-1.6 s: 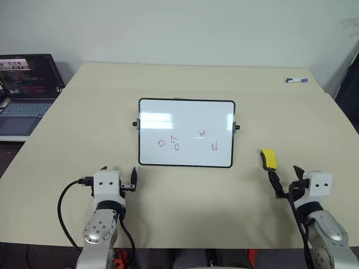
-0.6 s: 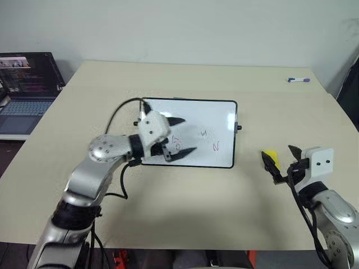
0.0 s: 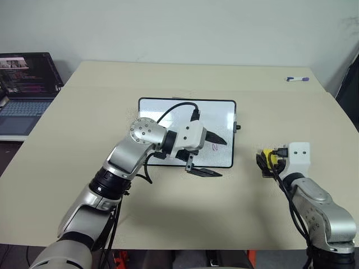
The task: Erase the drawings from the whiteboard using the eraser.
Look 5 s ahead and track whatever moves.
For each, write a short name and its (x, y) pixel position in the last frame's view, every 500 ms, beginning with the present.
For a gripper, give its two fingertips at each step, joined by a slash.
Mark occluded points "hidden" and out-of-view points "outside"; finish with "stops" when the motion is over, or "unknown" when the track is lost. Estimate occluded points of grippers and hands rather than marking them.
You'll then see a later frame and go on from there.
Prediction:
yellow and black eraser: (269, 160) (253, 154) (237, 148) (217, 135) (212, 135) (207, 135) (213, 135) (235, 159) (232, 167) (218, 149) (216, 153)
left gripper: (227, 144)/(223, 175) (207, 147)/(209, 174) (187, 150)/(196, 173) (170, 154)/(185, 173) (175, 155)/(189, 175) (180, 156)/(194, 177) (182, 157)/(196, 178) (178, 159)/(193, 179) (181, 159)/(194, 181) (182, 162)/(193, 184) (181, 162)/(193, 185)
right gripper: (256, 154)/(275, 150) (241, 150)/(257, 145) (226, 147)/(239, 139) (209, 137)/(218, 127) (205, 138)/(212, 127) (201, 139)/(207, 127) (207, 139)/(214, 127) (224, 161)/(233, 149) (223, 169)/(231, 158) (212, 152)/(218, 141) (211, 158)/(215, 146)

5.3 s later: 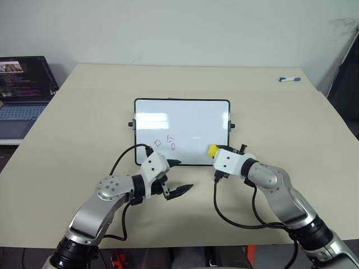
yellow and black eraser: (218, 152) (215, 153) (222, 157) (206, 153) (190, 150) (181, 151) (175, 151) (164, 156) (173, 145) (191, 136) (255, 149)
left gripper: (182, 162)/(194, 185) (179, 164)/(192, 187) (137, 158)/(157, 174) (134, 159)/(154, 174) (130, 161)/(150, 173) (127, 163)/(148, 174) (132, 158)/(152, 171) (126, 159)/(145, 172) (131, 157)/(150, 172) (143, 156)/(159, 174) (193, 148)/(202, 171)
right gripper: (213, 157)/(217, 145) (209, 158)/(213, 146) (212, 160)/(218, 147) (198, 157)/(202, 145) (184, 154)/(186, 142) (176, 156)/(176, 144) (171, 157)/(169, 145) (162, 162)/(158, 150) (168, 150)/(168, 138) (182, 141)/(188, 128) (246, 148)/(260, 143)

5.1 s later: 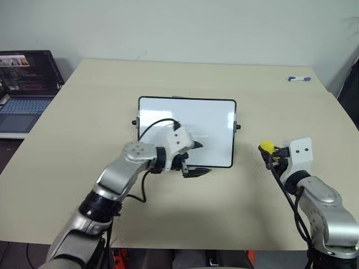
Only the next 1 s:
yellow and black eraser: (269, 151) (266, 159) (265, 160)
left gripper: (203, 146)/(212, 170) (236, 151)/(237, 179) (191, 142)/(203, 161)
right gripper: (260, 150)/(275, 146) (259, 153)/(273, 150) (245, 153)/(268, 146)

